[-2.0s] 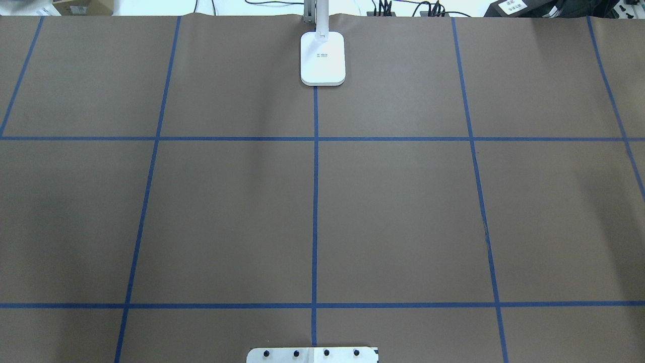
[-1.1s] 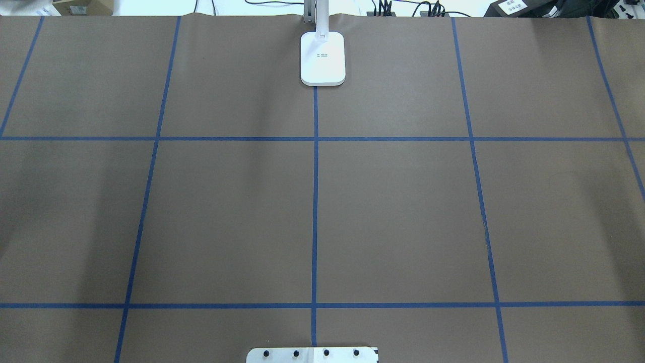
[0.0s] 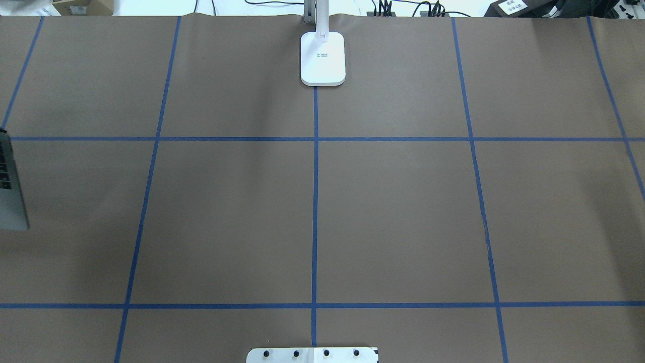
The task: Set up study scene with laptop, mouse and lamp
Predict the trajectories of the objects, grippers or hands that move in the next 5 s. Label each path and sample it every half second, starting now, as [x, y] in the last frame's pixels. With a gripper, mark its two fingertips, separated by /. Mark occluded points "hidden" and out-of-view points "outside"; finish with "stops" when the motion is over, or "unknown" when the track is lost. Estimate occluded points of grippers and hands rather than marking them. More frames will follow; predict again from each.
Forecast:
open grey laptop: [9, 181] [65, 123] [106, 123] [192, 145] [229, 151] [239, 143] [244, 141] stops
robot's left gripper: outside [4, 44]/[5, 42] [118, 62]/[119, 60] [195, 80]/[196, 78] [228, 83]/[228, 82] [241, 76]/[241, 74] [246, 76]/[246, 74] [247, 81]/[248, 69] [239, 78]/[243, 44] [185, 81]/[197, 39] [93, 107]/[118, 65]

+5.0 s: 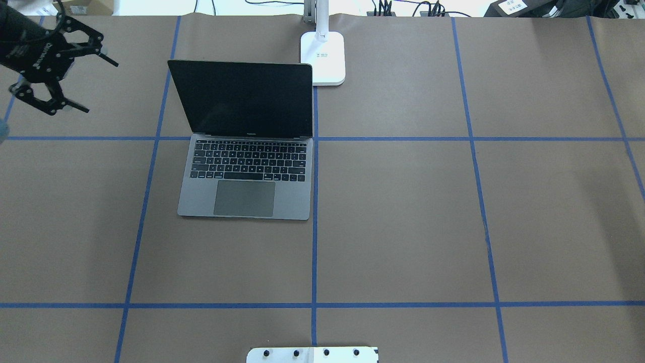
robot's left gripper: [91, 108]/[116, 67] [17, 146]/[53, 121] outside outside outside outside outside outside outside outside outside

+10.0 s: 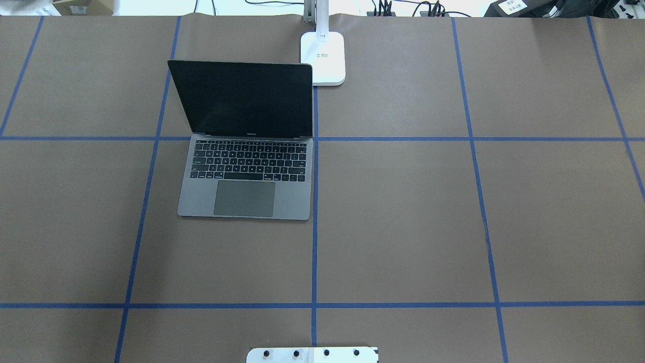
black mouse pad: hidden hidden [632, 259] [576, 206] [510, 184] [450, 180] [394, 198] [369, 205] [366, 193] [355, 177] [350, 173]
robot's right gripper: outside outside outside [610, 181]/[610, 181] [530, 162]/[530, 163] [447, 161]/[447, 161] [402, 184]/[402, 184] [385, 193]/[385, 193] [371, 162]/[371, 162] [353, 139]/[353, 139] [349, 138]/[349, 139]

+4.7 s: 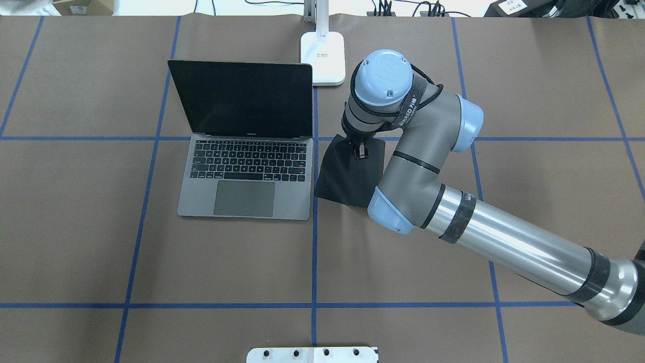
robot's right gripper: [351, 139]/[351, 139] [351, 139]/[351, 139] [345, 126]/[350, 148] [357, 119]/[375, 151] [407, 122]/[439, 145] [490, 124]/[532, 134] [613, 139]/outside outside stops

